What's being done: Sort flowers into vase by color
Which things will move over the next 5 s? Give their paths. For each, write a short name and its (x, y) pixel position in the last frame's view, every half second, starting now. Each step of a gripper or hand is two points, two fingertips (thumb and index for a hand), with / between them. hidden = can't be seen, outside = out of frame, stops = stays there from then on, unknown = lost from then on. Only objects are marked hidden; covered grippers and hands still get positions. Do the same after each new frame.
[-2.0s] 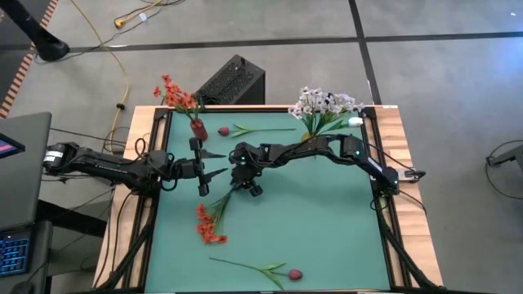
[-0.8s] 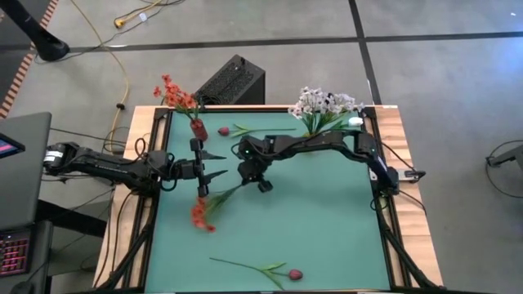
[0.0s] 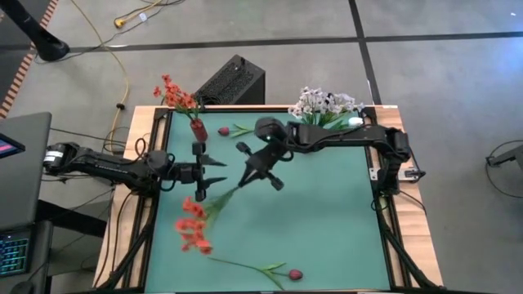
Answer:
orange-red flower bunch: (202, 220) (189, 196) (182, 179) (184, 173) (186, 167) (187, 153) (186, 133) (189, 126) (195, 113) stops
robot's left gripper: (226, 166)/(227, 177) (223, 166)/(224, 177) (222, 167)/(223, 176) (223, 169)/(223, 169) (222, 163)/(222, 163) (225, 157)/(225, 157) (204, 132)/(204, 132) (194, 124)/(194, 124) (196, 112)/(196, 112) stops
robot's right gripper: (240, 186)/(239, 184) (228, 171)/(228, 169) (227, 166)/(226, 164) (227, 167)/(224, 160) (243, 169)/(239, 155) (269, 171)/(264, 158) (299, 179)/(291, 166) (293, 187)/(286, 174) (287, 189)/(280, 177) stops

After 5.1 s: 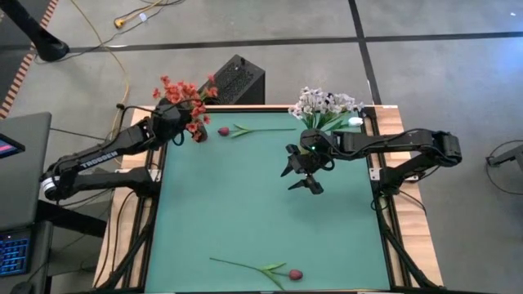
orange-red flower bunch: (195, 109) (194, 108) (194, 108) (196, 110) (197, 114) (197, 120) (198, 125) stops
red vase: (199, 130) (199, 130) (198, 133) (199, 136) (201, 138) stops
robot's left gripper: (197, 111)/(197, 111) (196, 112)/(196, 112) (195, 117)/(196, 117) (198, 119)/(198, 119) (199, 122)/(200, 122) (194, 121)/(200, 126) (199, 127)/(205, 134) (197, 127)/(203, 134) (191, 121)/(200, 133) (181, 131)/(190, 143) (170, 147)/(180, 158)
robot's right gripper: (288, 190)/(281, 177) (288, 190)/(281, 178) (288, 193)/(281, 181) (288, 193)/(281, 180) (288, 193)/(281, 180) (288, 193)/(282, 180) (284, 185)/(279, 172) (284, 184)/(279, 172) (284, 185)/(279, 172) (283, 184)/(279, 172) (278, 181)/(275, 168)

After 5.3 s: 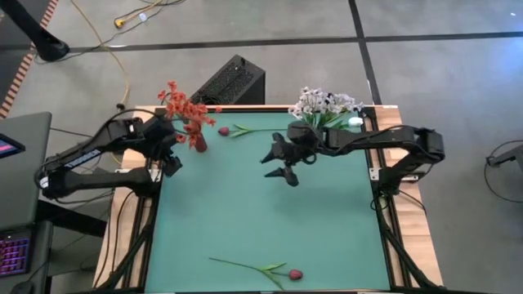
red tulip: (249, 131) (249, 131) (249, 131) (249, 131) (249, 131) (249, 131) (249, 132) (250, 134) (250, 136) (251, 136) (244, 112)
human hand: outside outside outside outside outside (292, 290)/(284, 274) (292, 291)/(284, 275) outside outside (296, 292)/(288, 287) outside
robot's right gripper: (264, 176)/(261, 162) (248, 153)/(247, 142) (247, 143)/(248, 133) (249, 136)/(251, 126) (253, 134)/(255, 124) (258, 136)/(260, 126) (260, 139)/(262, 129) (262, 142)/(263, 136) (264, 141)/(264, 137) (265, 139)/(265, 137) (262, 130)/(262, 129)

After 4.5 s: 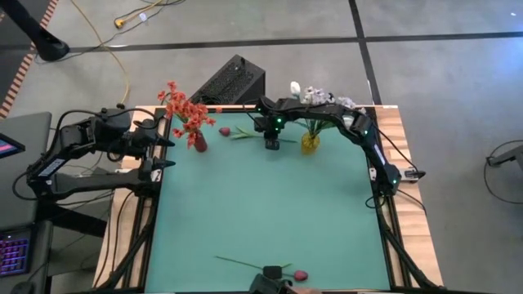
red tulip: (251, 136) (244, 112) (237, 88) (230, 65) (219, 78) (207, 92) (196, 98) (187, 97) (177, 96) (177, 112) (177, 127)
robot's left gripper: (175, 146)/(176, 163) (175, 146)/(176, 163) (181, 148)/(176, 167) (188, 118)/(188, 141) (203, 96)/(210, 118) (213, 92)/(221, 112) (216, 99)/(220, 109) (219, 109)/(219, 109) (201, 107)/(201, 107) (168, 157)/(168, 157) (190, 152)/(190, 152)
robot's right gripper: (265, 139)/(265, 137) (262, 130)/(262, 129) (258, 108)/(258, 108) (253, 76)/(253, 76) (228, 95)/(228, 95) (223, 110)/(223, 110) (220, 115)/(220, 115) (220, 119)/(218, 115) (231, 113)/(227, 102) (235, 130)/(233, 119) (234, 150)/(232, 138)

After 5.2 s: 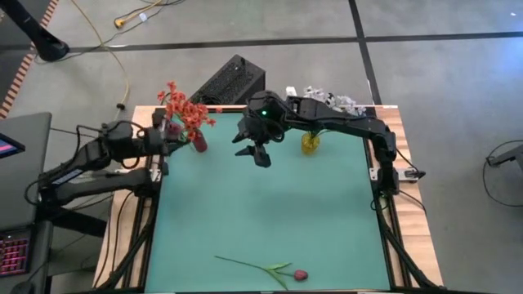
orange-red flower bunch: (195, 123) (194, 120) (193, 117) (191, 113) (188, 112) (186, 118) stops
red tulip: (177, 133) (180, 131) (182, 130) (182, 127) (181, 124) (185, 122) (189, 119) (188, 120) (184, 123) (180, 124) (179, 124)
orange-red flower bunch: (180, 106) (179, 106) (179, 105) (178, 104) (176, 105) (171, 113) (167, 115) stops
robot's left gripper: (191, 141)/(191, 141) (194, 133)/(194, 133) (192, 129)/(192, 129) (193, 130)/(193, 130) (191, 127)/(191, 127) (190, 130)/(190, 130) (193, 129)/(193, 129) (191, 126)/(191, 126) (191, 124)/(196, 131) (181, 126)/(188, 135) (169, 136)/(174, 146)
robot's right gripper: (236, 155)/(234, 143) (240, 155)/(237, 144) (244, 159)/(240, 148) (246, 160)/(241, 150) (247, 161)/(242, 151) (247, 161)/(242, 151) (247, 161)/(243, 151) (248, 161)/(244, 152) (248, 161)/(244, 151) (247, 160)/(243, 150) (250, 171)/(246, 161)

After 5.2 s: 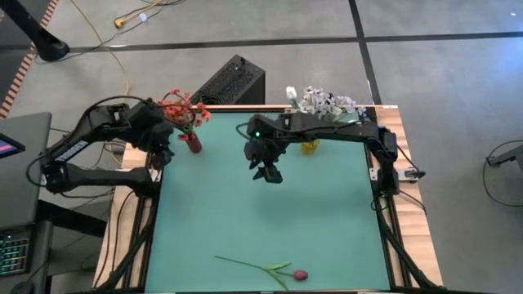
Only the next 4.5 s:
red tulip: (269, 270) (269, 270) (269, 270) (269, 270) (269, 270) (269, 270) (267, 270) (260, 238) (241, 206) (232, 187)
robot's left gripper: (169, 145)/(173, 154) (181, 167)/(179, 178) (212, 221)/(205, 235) (249, 274)/(243, 287) (260, 260)/(257, 273) (257, 263)/(255, 270) (252, 264)/(252, 264) (243, 234)/(243, 235) (226, 205)/(226, 205) (216, 191)/(216, 191)
robot's right gripper: (254, 180)/(251, 170) (262, 209)/(259, 198) (271, 239)/(272, 226) (281, 274)/(283, 259) (282, 276)/(285, 262) (278, 271)/(281, 257) (277, 271)/(280, 257) (281, 267)/(285, 253) (280, 263)/(285, 249) (250, 225)/(250, 214)

